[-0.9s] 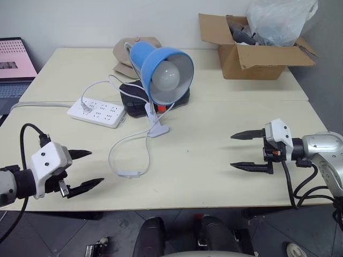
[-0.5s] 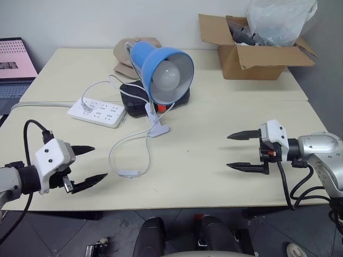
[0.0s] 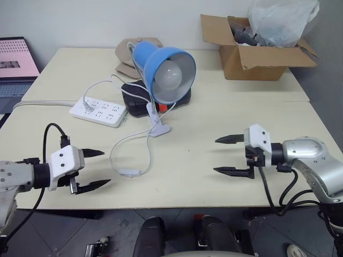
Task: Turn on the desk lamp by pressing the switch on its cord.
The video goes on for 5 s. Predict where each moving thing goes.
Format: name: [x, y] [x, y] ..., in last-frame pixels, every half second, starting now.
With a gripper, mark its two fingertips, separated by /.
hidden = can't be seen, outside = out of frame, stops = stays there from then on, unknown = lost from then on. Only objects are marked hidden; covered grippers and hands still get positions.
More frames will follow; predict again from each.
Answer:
white inline cord switch: [130, 173] [130, 172] [130, 172] [130, 172] [143, 172] [178, 156] [188, 150] stops
left gripper: [105, 153]/[111, 179] [109, 159]/[110, 186] [120, 157]/[120, 184] [127, 165]/[126, 179] [139, 169]/[140, 176] [174, 154]/[175, 160] [184, 148]/[185, 155] stops
right gripper: [215, 141]/[213, 169] [205, 148]/[203, 178] [200, 149]/[199, 181] [196, 146]/[195, 178] [202, 141]/[199, 172] [206, 133]/[199, 163] [199, 136]/[195, 163] [192, 138]/[190, 163] [192, 141]/[190, 156] [191, 146]/[190, 154] [198, 135]/[196, 155]

